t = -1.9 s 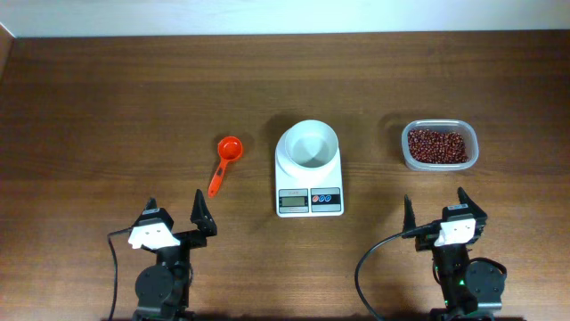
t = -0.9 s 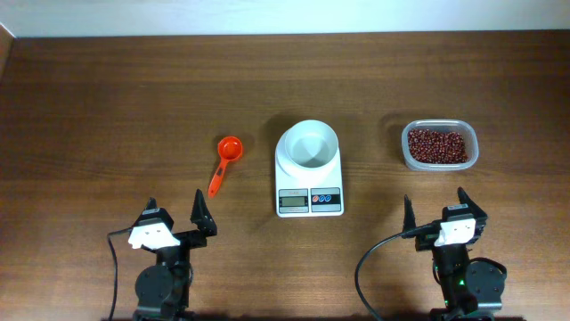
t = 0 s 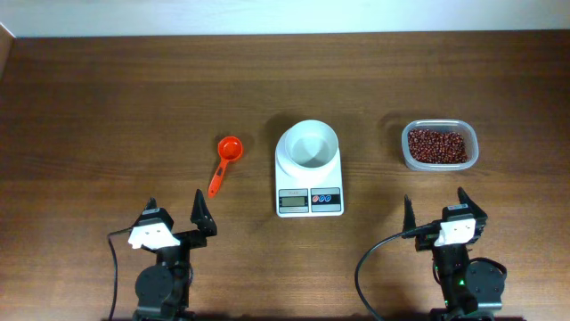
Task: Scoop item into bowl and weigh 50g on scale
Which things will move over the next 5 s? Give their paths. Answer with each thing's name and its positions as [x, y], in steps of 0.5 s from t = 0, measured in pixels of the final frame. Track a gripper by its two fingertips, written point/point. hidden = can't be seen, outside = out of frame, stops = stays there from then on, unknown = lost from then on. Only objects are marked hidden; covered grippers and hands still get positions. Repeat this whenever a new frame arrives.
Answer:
robot's left gripper: [154, 199]/[198, 191] [154, 199]/[198, 191] [154, 199]/[198, 191] [154, 199]/[198, 191] [154, 199]/[198, 191] [154, 199]/[198, 191] [142, 203]/[191, 195] [168, 168]/[215, 160] [185, 172]/[219, 166] [188, 160]/[230, 158] [192, 162]/[232, 160]

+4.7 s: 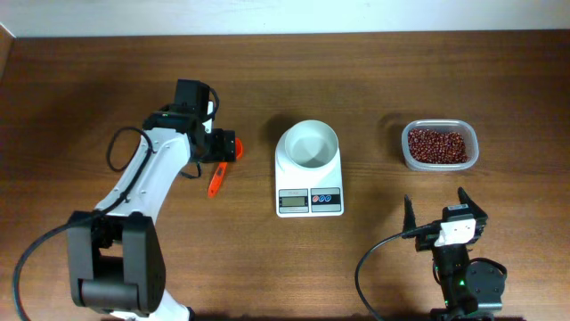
robot's left gripper: [189, 155]/[230, 152] [191, 160]/[231, 158] [191, 159]/[230, 157] [217, 166]/[234, 167] [215, 166]/[251, 168] [215, 164]/[251, 167] [215, 164]/[251, 166] [214, 171]/[246, 171] [210, 174]/[233, 172] [216, 170]/[237, 166] [218, 165]/[232, 162]

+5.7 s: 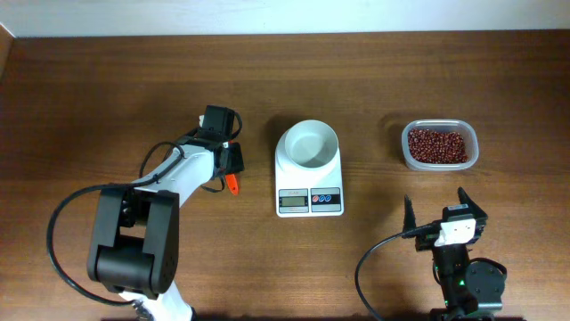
orange measuring scoop: [226, 162] [217, 166] [210, 170] [211, 174] [213, 175] [220, 175] [224, 178] [227, 180] [228, 181] [229, 181] [236, 182]
robot's left gripper: [220, 164]/[232, 162] [225, 162]/[231, 161] [211, 180]/[216, 176] [214, 181]/[218, 178] [214, 182]/[218, 178] [227, 180]/[231, 175] [228, 186]/[231, 182] [234, 188]/[236, 184] [233, 188]/[235, 184] [232, 188]/[235, 185] [244, 187]/[246, 183]

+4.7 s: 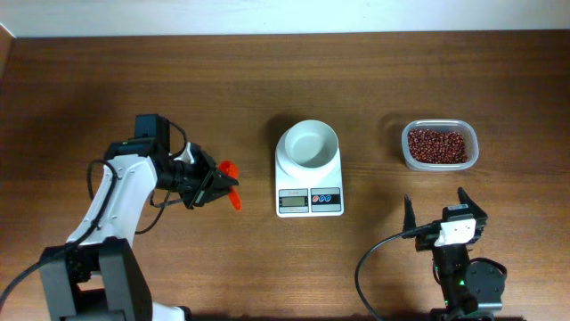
orange measuring scoop: [229, 181] [240, 183] [236, 177] [242, 157] [254, 150] [262, 149] [262, 149] [328, 117] [381, 129] [434, 140] [443, 142]
robot's left gripper: [234, 188]/[236, 184] [245, 189]/[247, 185] [241, 184]/[243, 179] [247, 164]/[248, 159] [257, 156]/[257, 151] [269, 158]/[270, 153] [270, 158]/[271, 153] [227, 146]/[244, 120] [189, 161]/[217, 136] stops
robot's right gripper: [408, 197]/[457, 189] [408, 197]/[457, 189] [408, 197]/[457, 189] [390, 167]/[434, 147] [302, 164]/[321, 163] [265, 158]/[287, 157] [270, 158]/[270, 158] [332, 127]/[332, 127] [421, 125]/[421, 125] [447, 140]/[448, 140] [440, 131]/[447, 131]

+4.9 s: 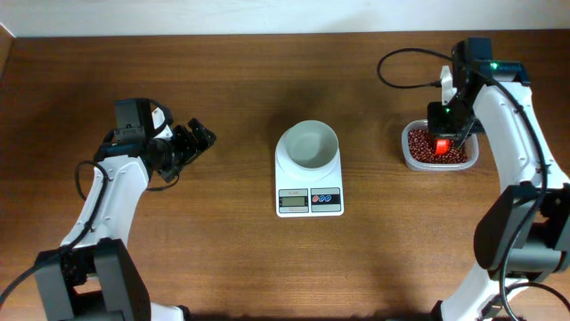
orange measuring scoop: [443, 142] [443, 142] [446, 139] [459, 137] [451, 142] [442, 142] stops
robot's left gripper: [187, 161]/[215, 137] [187, 161]/[215, 137] [187, 161]/[215, 137] [187, 161]/[215, 137] [187, 161]/[215, 137] [187, 161]/[215, 137] [224, 149]/[224, 149] [325, 200]/[325, 200] [319, 200]/[319, 200] [316, 197]/[316, 197] [319, 192]/[319, 192]
robot's right gripper: [442, 133]/[446, 133] [438, 132]/[447, 131] [444, 132]/[445, 132] [458, 129]/[459, 129] [447, 135]/[447, 135] [425, 130]/[449, 137] [434, 111]/[473, 119] stops

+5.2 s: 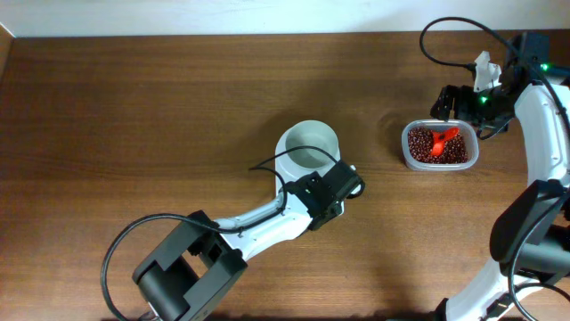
robot's left gripper: [319, 192]/[319, 192] [318, 202]/[318, 202] [317, 200]/[317, 200] [319, 197]/[319, 197] [323, 193]/[323, 193] [240, 83]/[240, 83] [196, 138]/[211, 135] [183, 141]/[224, 132] stops
robot's right gripper: [434, 112]/[473, 119] [434, 112]/[473, 119] [434, 112]/[473, 119] [434, 112]/[473, 119] [434, 112]/[473, 119] [434, 112]/[473, 119] [434, 112]/[473, 119] [435, 111]/[473, 119] [433, 133]/[456, 138] [443, 138]/[446, 138] [447, 134]/[447, 134]

